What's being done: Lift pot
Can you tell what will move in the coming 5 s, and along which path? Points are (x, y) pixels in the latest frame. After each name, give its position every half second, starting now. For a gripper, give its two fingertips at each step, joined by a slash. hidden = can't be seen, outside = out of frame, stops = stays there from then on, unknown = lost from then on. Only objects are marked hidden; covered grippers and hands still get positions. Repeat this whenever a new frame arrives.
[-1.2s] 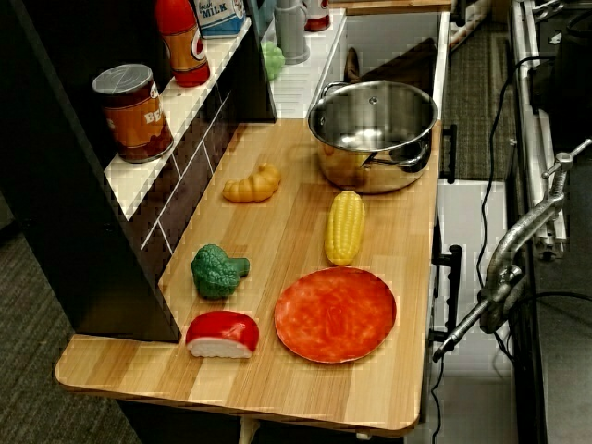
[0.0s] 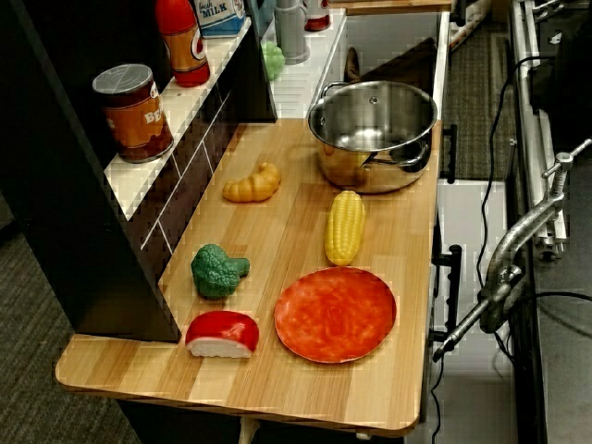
steel pot: (373, 137) (373, 137) (373, 137) (373, 137) (373, 137) (374, 136) (376, 135) (382, 135) (402, 137) (400, 98) (397, 59)
black robot gripper: outside outside outside (407, 49)/(425, 23) (413, 70)/(427, 42) (413, 90)/(423, 62) (408, 107)/(413, 80) (405, 119)/(407, 95) (412, 115)/(413, 105) (406, 73)/(407, 64) (400, 31)/(401, 23)

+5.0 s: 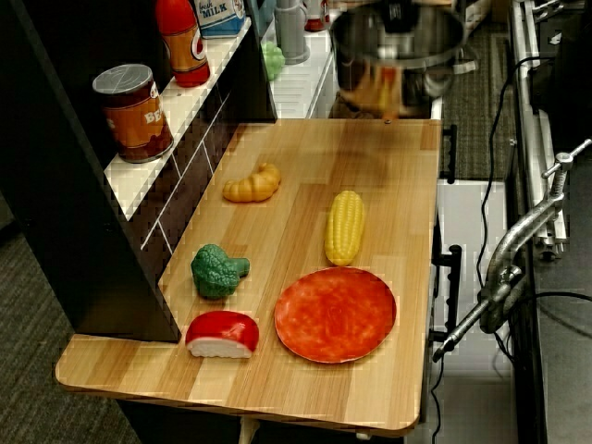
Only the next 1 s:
steel pot: (397, 59) (388, 31) (379, 2)

